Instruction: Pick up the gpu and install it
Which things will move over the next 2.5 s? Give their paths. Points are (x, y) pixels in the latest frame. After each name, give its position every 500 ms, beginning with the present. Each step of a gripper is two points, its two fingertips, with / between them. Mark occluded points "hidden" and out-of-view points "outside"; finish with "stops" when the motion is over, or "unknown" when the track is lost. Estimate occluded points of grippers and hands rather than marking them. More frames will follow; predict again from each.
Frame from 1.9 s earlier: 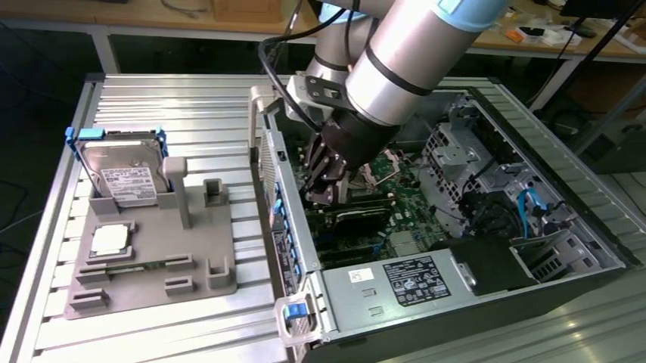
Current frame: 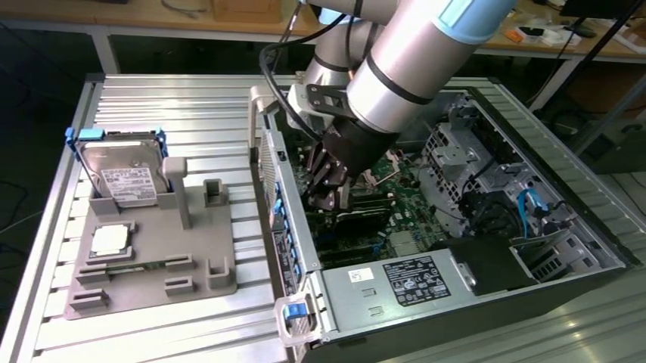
gripper: (304, 206)/(304, 207) (305, 206)/(305, 206) (314, 207)/(314, 208) (323, 208)/(324, 208) stops

